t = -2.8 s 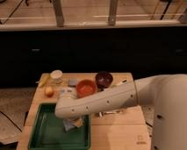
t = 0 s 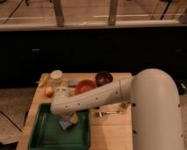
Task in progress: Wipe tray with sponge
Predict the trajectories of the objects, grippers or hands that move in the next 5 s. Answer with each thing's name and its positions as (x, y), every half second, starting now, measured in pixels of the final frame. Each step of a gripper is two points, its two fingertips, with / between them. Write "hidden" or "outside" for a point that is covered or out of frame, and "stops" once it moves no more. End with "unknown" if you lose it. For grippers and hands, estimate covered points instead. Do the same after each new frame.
blue-grey sponge: (66, 123) (65, 123) (63, 122) (62, 129) (60, 135) (69, 131) (66, 121) (57, 125) (55, 136) (68, 135) (68, 124)
robot's right gripper: (70, 119)/(69, 118) (68, 119)/(67, 118) (67, 118)/(65, 117) (61, 124)/(59, 124) (63, 131)/(62, 130) (72, 125)/(71, 124) (68, 117)/(67, 117) (57, 123)/(56, 122) (56, 132)/(55, 131) (71, 129)/(69, 129) (73, 118)/(71, 118)

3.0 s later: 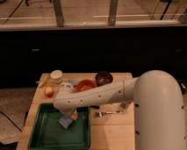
blue-grey sponge: (66, 121) (57, 125) (55, 136) (68, 135) (68, 124) (63, 122) (59, 130) (64, 136) (71, 130) (68, 125) (61, 127)
robot's right gripper: (68, 117)/(67, 117) (57, 123)/(56, 122) (56, 132)/(55, 131) (71, 129)/(69, 129) (73, 118)/(71, 118) (64, 117)/(63, 116) (59, 126)/(58, 126) (65, 134)/(63, 134) (74, 125)/(73, 125) (69, 120)/(68, 119) (60, 124)/(59, 124)

